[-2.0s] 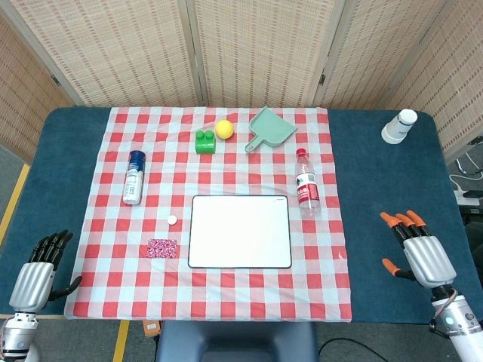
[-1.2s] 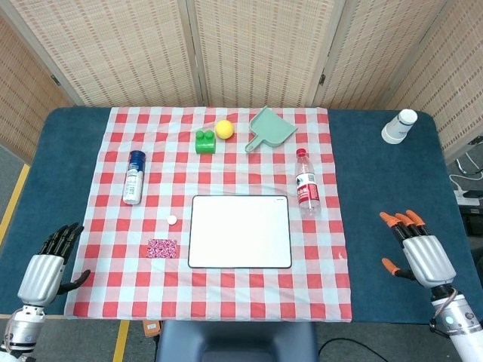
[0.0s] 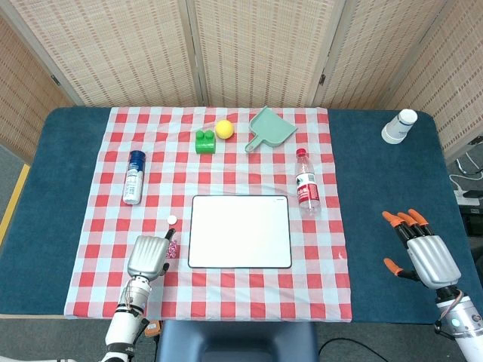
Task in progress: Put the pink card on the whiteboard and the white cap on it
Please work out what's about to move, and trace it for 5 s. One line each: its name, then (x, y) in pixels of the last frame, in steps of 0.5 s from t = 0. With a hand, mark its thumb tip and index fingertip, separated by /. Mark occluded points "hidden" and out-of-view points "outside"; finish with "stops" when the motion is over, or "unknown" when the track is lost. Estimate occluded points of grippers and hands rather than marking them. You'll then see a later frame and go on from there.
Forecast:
pink patterned card: (162, 248) (162, 248) (162, 248) (162, 248) (162, 248) (161, 249) (173, 242) (206, 233) (226, 227) (231, 227) (232, 227)
left robot hand: (168, 265)/(174, 229) (167, 263)/(172, 231) (165, 262)/(169, 232) (163, 262)/(168, 232) (161, 259)/(165, 232) (159, 256)/(164, 232) (170, 248)/(175, 224) (203, 239)/(209, 216) (223, 233)/(229, 209) (226, 232)/(232, 206) (190, 221)/(195, 195)
right robot hand: (385, 260)/(383, 213) (386, 259)/(383, 213) (385, 260)/(383, 213) (385, 259)/(383, 213) (385, 259)/(383, 213) (386, 259)/(383, 212) (386, 259)/(383, 212) (389, 257)/(389, 209) (393, 255)/(394, 206) stops

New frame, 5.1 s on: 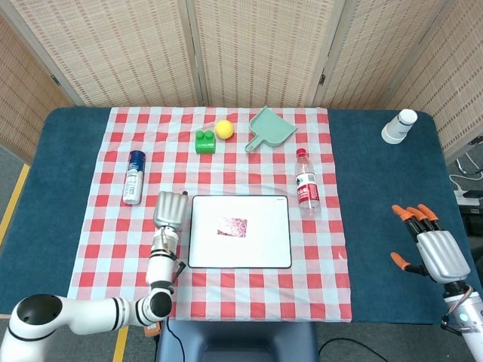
left robot hand: (181, 218)/(186, 193) (174, 222)/(178, 201) (174, 222)/(178, 203) (174, 222)/(178, 204) (173, 222)/(177, 206) (173, 222)/(177, 207) (174, 220)/(177, 205) (195, 223)/(200, 208) (223, 227)/(229, 211) (234, 228)/(240, 214) (235, 228)/(242, 213)
right robot hand: (392, 254)/(392, 207) (390, 254)/(391, 207) (392, 253)/(392, 206) (392, 253)/(392, 206) (392, 253)/(393, 205) (392, 252)/(394, 204) (392, 251)/(393, 204) (392, 252)/(392, 205) (394, 252)/(396, 204) (396, 251)/(399, 203) (398, 250)/(402, 202)

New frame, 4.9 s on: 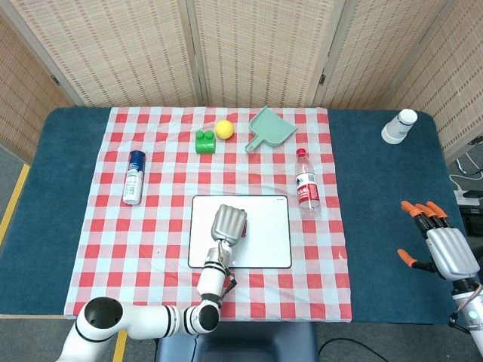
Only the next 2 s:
left robot hand: (235, 228)/(243, 213) (234, 228)/(241, 210) (221, 226)/(226, 202) (178, 243)/(180, 207) (140, 265)/(137, 219)
right robot hand: (398, 250)/(402, 202) (398, 249)/(402, 202) (397, 251)/(400, 203) (392, 255)/(392, 208) (389, 258)/(388, 210)

